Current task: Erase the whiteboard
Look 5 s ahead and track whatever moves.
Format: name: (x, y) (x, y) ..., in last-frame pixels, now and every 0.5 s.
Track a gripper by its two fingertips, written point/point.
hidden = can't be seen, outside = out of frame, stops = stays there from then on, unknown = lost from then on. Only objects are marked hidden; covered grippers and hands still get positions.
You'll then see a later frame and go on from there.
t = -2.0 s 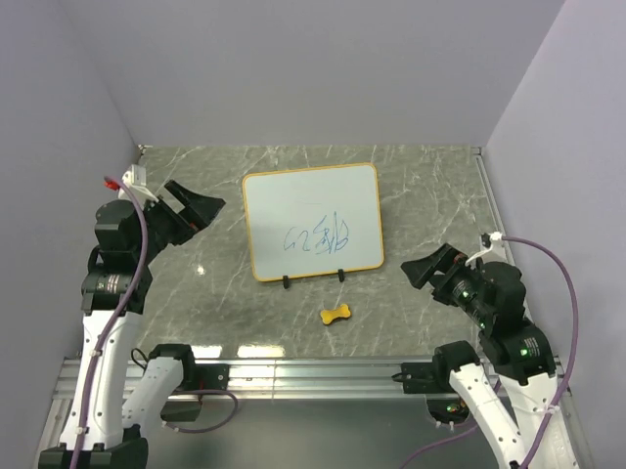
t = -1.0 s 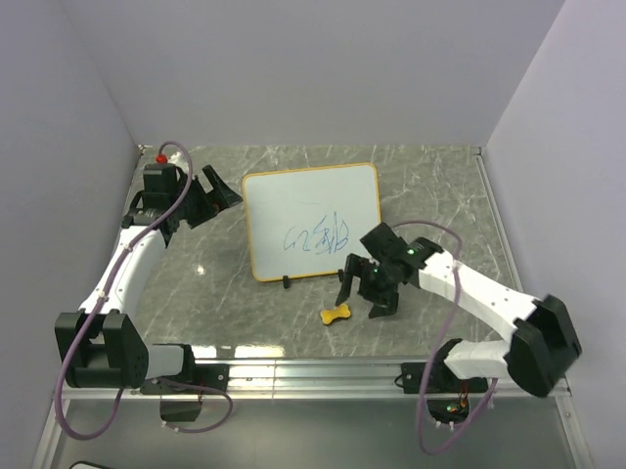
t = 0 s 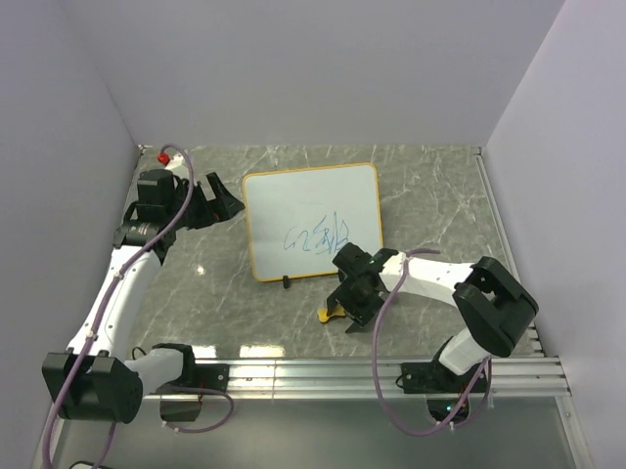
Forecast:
yellow bone-shaped eraser: (333, 313) (328, 307) (330, 307) (337, 309) (362, 312) (363, 312) (363, 313) (364, 311) (366, 290) (344, 262) (299, 214)
robot's left gripper: (215, 213)/(242, 204) (221, 218)/(249, 211) (219, 222)/(248, 215) (218, 222)/(247, 215) (225, 210)/(252, 201) (228, 206)/(254, 197) (228, 209)/(255, 201) (226, 198)/(249, 188) (243, 199)/(255, 191) (255, 204)/(261, 199) (265, 204)/(267, 204)
robot's right gripper: (330, 315)/(347, 331) (324, 301)/(339, 316) (319, 304)/(331, 317) (333, 309)/(339, 315) (355, 305)/(374, 316) (360, 306)/(376, 313) (358, 313)/(367, 316) (362, 312)/(367, 314) (364, 288)/(369, 290) (345, 259)/(350, 260) (292, 216)/(297, 216)

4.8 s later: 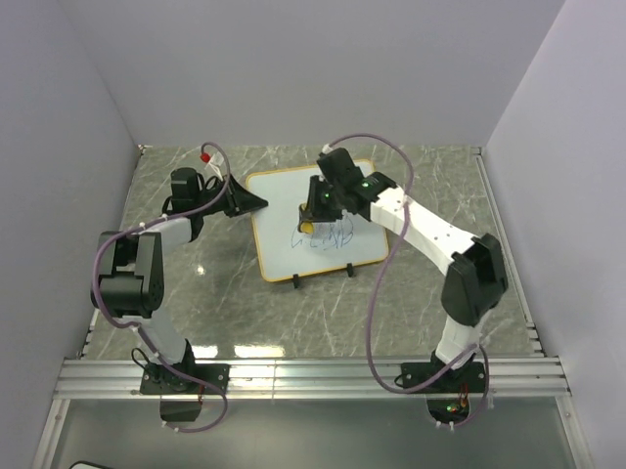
yellow bone-shaped eraser: (307, 219) (282, 204) (329, 211) (347, 223) (298, 230) (339, 226) (323, 235) (294, 241) (338, 249) (314, 249) (276, 246)
robot's right gripper: (304, 219)/(309, 220) (280, 204)/(285, 204) (327, 211)/(333, 212) (357, 226)/(362, 227) (279, 230)/(284, 230) (339, 226)/(344, 228) (343, 236)/(348, 237) (274, 241)/(279, 241) (349, 247)/(354, 248) (331, 250)/(336, 250) (273, 246)/(278, 245)

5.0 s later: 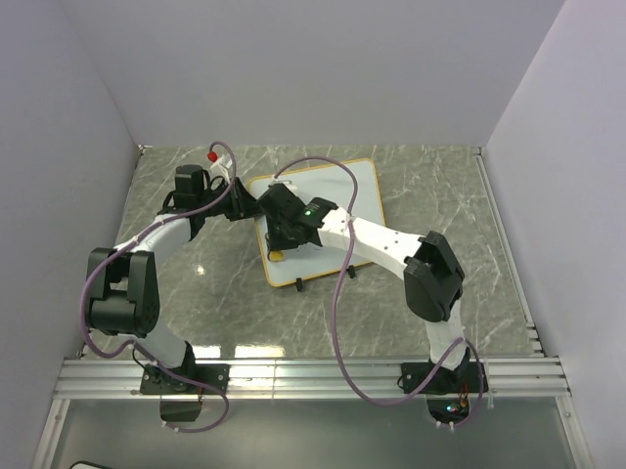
yellow bone-shaped eraser: (276, 246) (327, 246) (307, 247) (323, 250) (334, 253) (279, 253) (328, 252) hidden (397, 286) (392, 290) (382, 290)
robot's left gripper: (267, 210)/(269, 210) (267, 212)/(269, 211) (267, 212)/(269, 211) (267, 212)/(269, 212) (268, 212)/(270, 212) (268, 212)/(270, 212) (268, 214)/(270, 213) (268, 214)/(270, 214) (246, 219)/(258, 217) (236, 216)/(247, 215) (227, 211)/(245, 209)
robot's right gripper: (273, 246)/(279, 245) (325, 247)/(331, 248) (304, 247)/(309, 247) (285, 245)/(290, 245) (341, 254)/(346, 255) (271, 253)/(276, 251) (324, 258)/(329, 258) (362, 233)/(368, 234) (395, 270)/(401, 272) (390, 290)/(395, 292) (369, 288)/(400, 296)

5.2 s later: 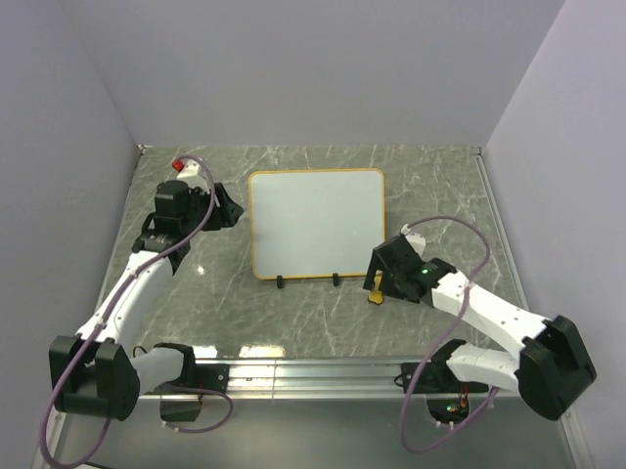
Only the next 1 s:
robot's left gripper: (223, 211)/(242, 208) (217, 211)/(249, 205) (189, 224)/(222, 213)
robot's right gripper: (369, 284)/(400, 292) (382, 240)/(410, 244) (390, 256)/(415, 256)

